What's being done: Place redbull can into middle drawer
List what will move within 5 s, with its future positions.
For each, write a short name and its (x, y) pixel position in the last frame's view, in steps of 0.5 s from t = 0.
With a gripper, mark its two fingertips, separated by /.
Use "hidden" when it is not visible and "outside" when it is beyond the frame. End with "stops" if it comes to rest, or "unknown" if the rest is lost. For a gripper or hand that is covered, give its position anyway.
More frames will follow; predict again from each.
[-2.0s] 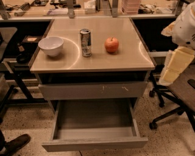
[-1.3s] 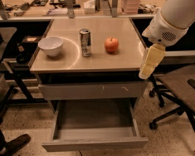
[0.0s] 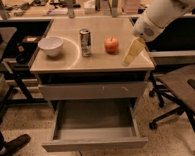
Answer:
robot gripper: (124, 65)/(131, 34) (119, 60)/(128, 32) (113, 57)/(123, 30) (105, 52)/(115, 27) (97, 47)/(107, 24) (95, 48)/(105, 27) (92, 48)/(102, 29) (88, 48)/(98, 31) (86, 47)/(96, 30) (82, 46)/(92, 29) (81, 46)/(90, 30)

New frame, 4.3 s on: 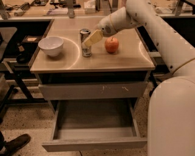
redbull can: (86, 43) (86, 43) (86, 43) (86, 42) (87, 41) (87, 42) (87, 42) (91, 44) (91, 51) (100, 54) (103, 58)
robot gripper: (83, 46)/(93, 29) (81, 46)/(90, 30) (80, 44)/(87, 33) (80, 43)/(85, 36) (81, 42)/(84, 37) (81, 42)/(84, 38) (82, 42)/(85, 38) (85, 45)/(88, 40) (85, 52)/(88, 47) (92, 55)/(95, 50) (94, 58)/(97, 53)

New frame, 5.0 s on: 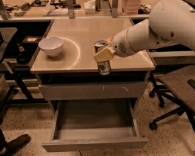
redbull can: (103, 58) (105, 75) (106, 84) (106, 96) (105, 103) (105, 107) (105, 110) (104, 112) (104, 112) (101, 116) (100, 118)
robot gripper: (94, 58)/(97, 53) (96, 75)/(99, 69) (97, 84)/(100, 78) (98, 95)/(102, 90) (97, 102)/(102, 97) (97, 106)/(102, 101) (98, 109)/(104, 105) (97, 110)/(104, 106) (97, 111)/(104, 108) (95, 115)/(103, 112) (94, 115)/(103, 113)

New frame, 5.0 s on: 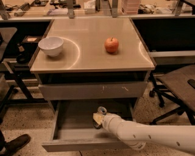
robot gripper: (94, 115)/(103, 113) (93, 116)/(102, 114) (94, 117)/(103, 115) (96, 117)/(105, 114) (97, 116)/(106, 114) (98, 115)/(107, 113) (97, 113)/(106, 112) (96, 113)/(106, 112) (96, 114)/(106, 113) (95, 116)/(105, 116) (94, 118)/(105, 117)

